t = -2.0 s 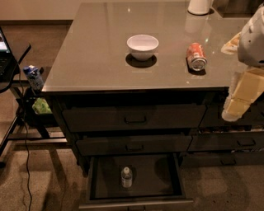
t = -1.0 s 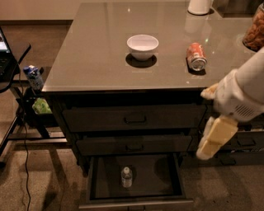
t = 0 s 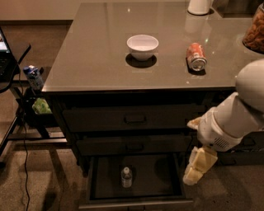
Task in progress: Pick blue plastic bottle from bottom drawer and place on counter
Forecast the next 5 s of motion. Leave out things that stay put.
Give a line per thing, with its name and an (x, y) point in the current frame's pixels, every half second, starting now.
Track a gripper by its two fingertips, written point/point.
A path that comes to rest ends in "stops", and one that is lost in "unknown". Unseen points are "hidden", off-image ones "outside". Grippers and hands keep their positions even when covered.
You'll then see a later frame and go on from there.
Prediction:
robot gripper: (187, 182)/(188, 125) (180, 192)/(181, 138) (176, 194)/(177, 143) (168, 189)/(173, 143) (163, 188)/(171, 145) (161, 189)/(169, 148) (158, 195)/(166, 156) (156, 197)/(165, 160) (155, 199)/(165, 164) (151, 195)/(162, 164) (150, 194)/(161, 164)

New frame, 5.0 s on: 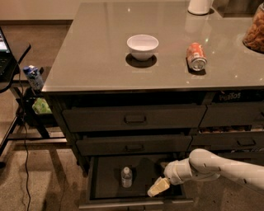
robot gripper: (150, 194)/(161, 164) (144, 196)/(157, 166) (139, 196)/(152, 167) (135, 195)/(147, 167) (132, 196)/(144, 167) (128, 193)/(141, 165) (126, 190)/(139, 163) (124, 188)/(137, 161) (123, 186)/(135, 160) (121, 187)/(133, 162) (120, 188)/(133, 164)

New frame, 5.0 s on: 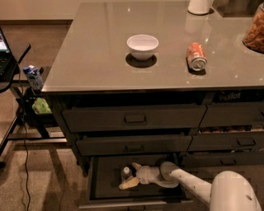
clear plastic water bottle: (127, 178) (127, 178) (126, 178) (126, 178) (126, 180) (123, 180) (121, 181) (115, 178) (112, 176) (107, 169) (102, 160)
robot gripper: (120, 188)/(133, 164) (120, 182)/(128, 167) (120, 180)/(125, 168) (120, 179)/(125, 169) (120, 181)/(125, 170) (117, 181)/(122, 170) (114, 182)/(119, 170) (107, 180)/(113, 168) (104, 178)/(110, 165) (98, 172)/(104, 159) (93, 164)/(99, 149)

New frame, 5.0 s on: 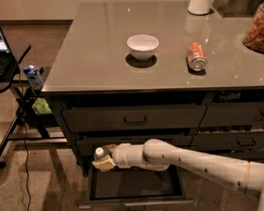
clear plastic water bottle: (102, 160) (102, 159) (102, 156) (102, 151) (102, 149) (102, 145) (101, 137) (100, 132) (99, 126) (100, 118) (99, 112)
robot gripper: (93, 164)/(99, 149) (92, 163)/(99, 149) (92, 160)/(99, 145) (91, 155)/(98, 140) (91, 153)/(97, 137) (90, 149)/(97, 133) (89, 142)/(97, 124) (88, 137)/(96, 119) (87, 131)/(94, 113) (86, 122)/(95, 104) (85, 117)/(94, 97)

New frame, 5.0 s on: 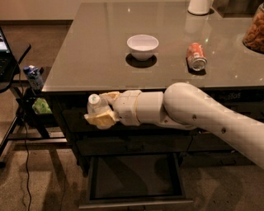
clear plastic water bottle: (99, 112) (98, 101) (96, 91) (94, 82) (93, 70) (92, 61) (92, 59) (91, 57) (91, 56) (91, 52) (92, 48)
robot gripper: (85, 117)/(94, 97) (83, 106)/(92, 85) (80, 97)/(90, 75) (79, 89)/(89, 65) (77, 76)/(87, 53) (77, 65)/(88, 43) (77, 63)/(88, 42) (76, 59)/(88, 41) (77, 56)/(88, 40) (78, 52)/(88, 37) (79, 46)/(89, 34)

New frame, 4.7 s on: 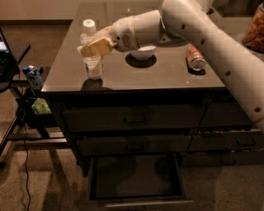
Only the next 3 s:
robot gripper: (78, 49)/(89, 36) (80, 45)/(89, 33) (80, 44)/(90, 33) (81, 46)/(90, 35) (82, 48)/(91, 36) stops

